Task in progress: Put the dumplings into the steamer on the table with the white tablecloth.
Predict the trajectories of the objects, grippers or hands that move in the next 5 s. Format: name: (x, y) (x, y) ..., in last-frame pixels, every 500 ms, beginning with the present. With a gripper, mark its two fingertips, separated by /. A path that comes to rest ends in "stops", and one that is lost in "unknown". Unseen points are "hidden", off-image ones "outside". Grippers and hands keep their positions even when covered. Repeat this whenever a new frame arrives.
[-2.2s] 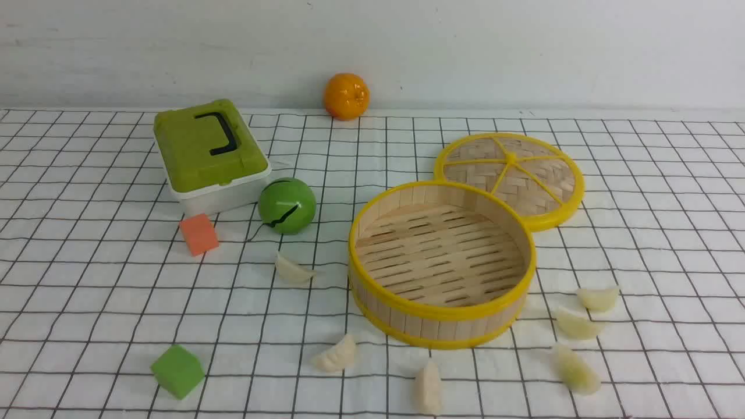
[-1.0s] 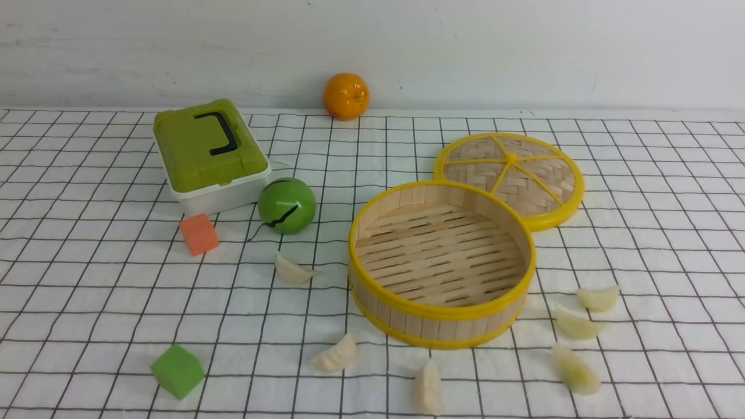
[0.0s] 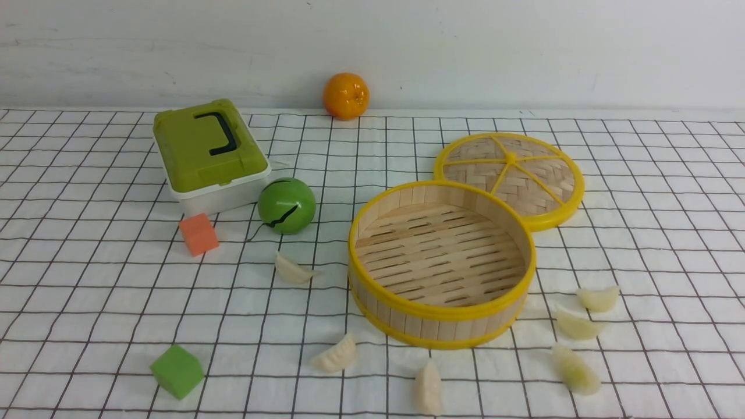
white dumpling: (293, 271) (293, 271) (293, 271) (293, 271) (293, 271) (293, 271) (352, 216) (440, 197) (442, 211) (445, 225) (446, 234)
robot's left gripper: outside outside (42, 398)/(42, 398) (122, 333)/(129, 333) (251, 281)/(307, 270) (270, 275)/(316, 253) (285, 259)/(303, 254) (443, 194)/(463, 195) (446, 238)/(464, 240) (402, 152)/(448, 163) (290, 255)/(337, 282)
robot's right gripper: outside outside outside (688, 370)/(689, 369) (682, 383)/(683, 382) (694, 395)/(695, 393) (694, 395)/(696, 393) (690, 391)/(693, 388) (702, 401)/(706, 397) stops

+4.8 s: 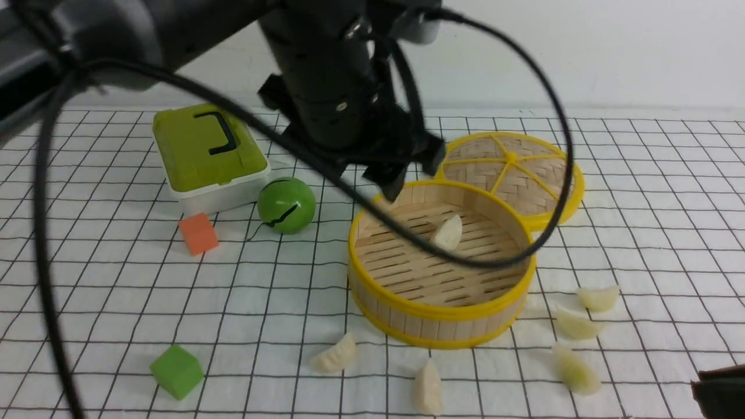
white dumpling: (335, 355) hidden hidden (328, 326) (396, 253) (404, 243) (404, 241) hidden hidden hidden hidden
white dumpling: (428, 388) (428, 388) (428, 388) (428, 388) (428, 388) (428, 388) (428, 388) (428, 388) (452, 322) (438, 272) (410, 275)
robot's left gripper: (351, 164)/(400, 184) (297, 341)/(336, 370) (332, 346)/(361, 370) (332, 319)/(349, 328) (418, 218)/(436, 221) (397, 237)/(427, 240) (385, 234)/(442, 246) (393, 373)/(451, 394) (415, 379)/(435, 387) (434, 240)/(456, 245) (390, 261)/(424, 268)

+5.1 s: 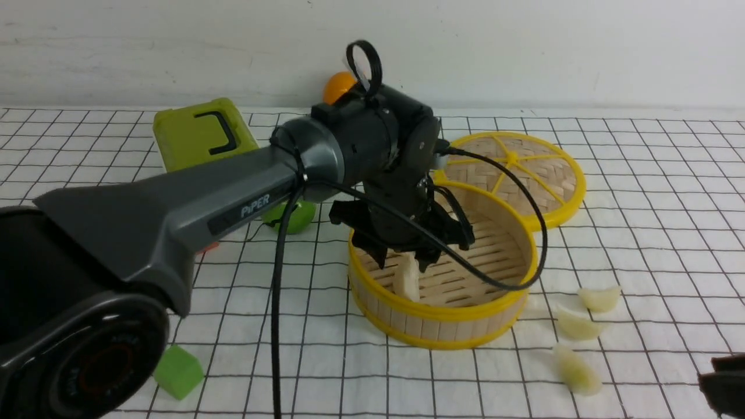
pale green dumpling: (575, 370) (575, 370) (575, 370) (575, 370) (547, 317) (482, 259) (453, 275) (448, 271) stops
pale green dumpling: (577, 325) (577, 325) (577, 325) (577, 325) (577, 325) (577, 325) (577, 325) (579, 325) (583, 324) (549, 262) (489, 228)
robot's left gripper: (383, 248)/(421, 257) (303, 167)/(308, 169) (123, 417)/(123, 417) outside outside outside outside outside outside outside outside
robot's right gripper: (712, 387)/(725, 373) (732, 359)/(732, 359) (640, 342)/(642, 341) (558, 368)/(592, 352) (553, 337)/(572, 323) (457, 256)/(477, 249) (444, 281)/(482, 266) (573, 305)/(611, 282) (560, 337)/(585, 313) (539, 251)/(557, 240) (473, 235)/(491, 228)

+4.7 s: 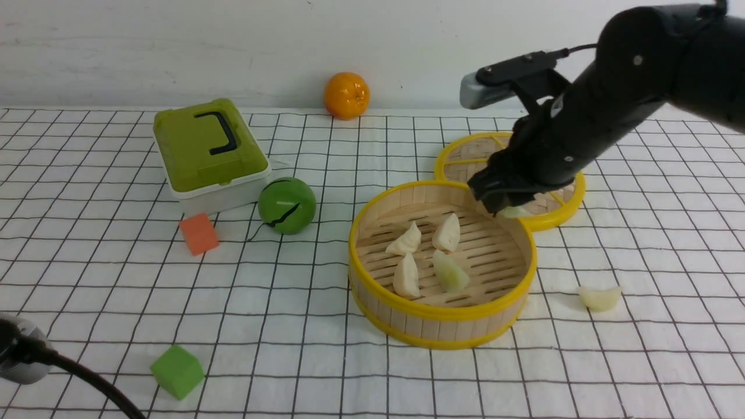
pale green dumpling: (508, 205) (477, 243) (471, 237) (471, 237) (471, 237) (471, 237) hidden (468, 235) stops
pale green dumpling: (598, 299) (598, 299) (598, 299) (598, 299) (602, 306) (554, 265) (492, 251) (477, 266) stops
robot's right gripper: (494, 205)/(514, 197) (465, 240)/(490, 232) (577, 207)/(618, 193) (594, 313)/(615, 287) (583, 309)/(593, 283) (569, 255)/(582, 244) (462, 253)/(480, 245) (479, 236)/(510, 225) (683, 164)/(683, 164) outside outside

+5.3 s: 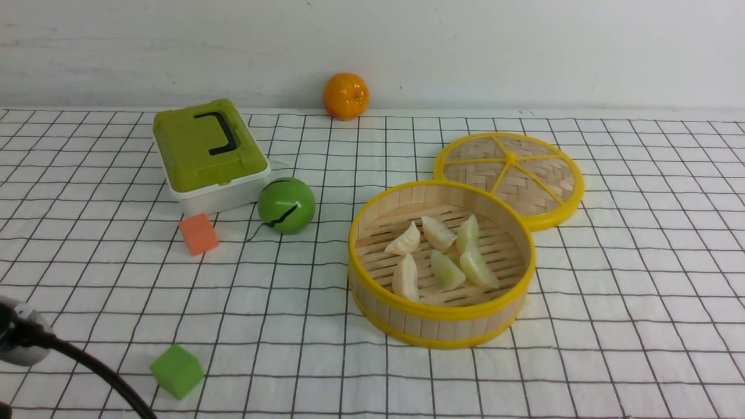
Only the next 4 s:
robot's left gripper: outside outside outside outside (46, 320)/(47, 321) outside outside stops

